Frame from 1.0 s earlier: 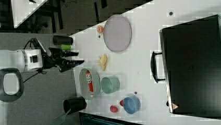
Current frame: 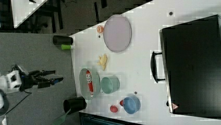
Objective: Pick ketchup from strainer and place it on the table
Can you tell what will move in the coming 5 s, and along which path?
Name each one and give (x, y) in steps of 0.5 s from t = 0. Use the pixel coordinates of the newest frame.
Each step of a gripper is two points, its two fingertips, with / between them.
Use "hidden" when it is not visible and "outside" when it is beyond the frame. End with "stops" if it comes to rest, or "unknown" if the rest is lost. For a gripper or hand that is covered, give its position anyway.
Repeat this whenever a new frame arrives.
red ketchup bottle: (90, 83) (90, 83) (90, 83) (90, 83) (90, 83) (90, 82) (86, 81) (73, 75) (76, 66) (102, 61) (128, 63)
black two-finger gripper: (55, 72)/(63, 79) (66, 76)/(72, 81) (77, 80)/(81, 83) (88, 84)/(90, 85) (89, 85)/(92, 85) (89, 85)/(92, 85) (86, 83)/(89, 83) (74, 79)/(78, 79) (76, 70)/(80, 72) (99, 64)/(103, 70) (119, 65)/(125, 74)

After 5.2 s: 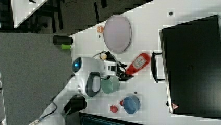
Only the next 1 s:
red ketchup bottle: (138, 64) (141, 71) (141, 72)
black two-finger gripper: (127, 66)/(134, 76) (113, 65)/(120, 76) (79, 54)/(87, 66)

